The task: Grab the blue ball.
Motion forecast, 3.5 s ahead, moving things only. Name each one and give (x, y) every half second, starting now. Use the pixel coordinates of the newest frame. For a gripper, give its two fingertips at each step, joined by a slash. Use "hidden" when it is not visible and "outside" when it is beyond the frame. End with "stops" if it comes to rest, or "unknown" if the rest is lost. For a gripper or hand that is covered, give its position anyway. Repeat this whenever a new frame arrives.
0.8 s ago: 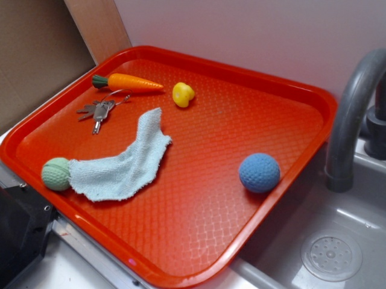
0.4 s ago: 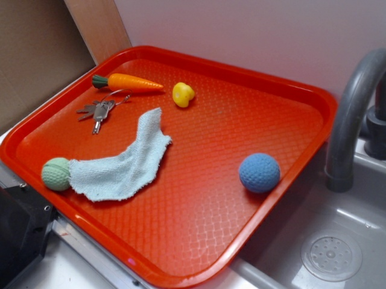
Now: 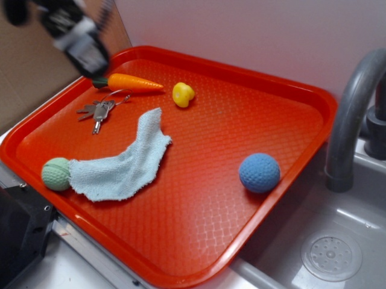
blue ball: (259, 173) (259, 173) (259, 173) (259, 173) (259, 173) (243, 159) (169, 83) (91, 0)
black robot gripper: (98, 75)/(90, 18) (120, 125)/(133, 70) (147, 138)/(160, 85) (220, 178)/(226, 126) (257, 208)/(258, 154) (243, 193)/(243, 146) (169, 113)/(169, 71) (110, 6)/(92, 0)

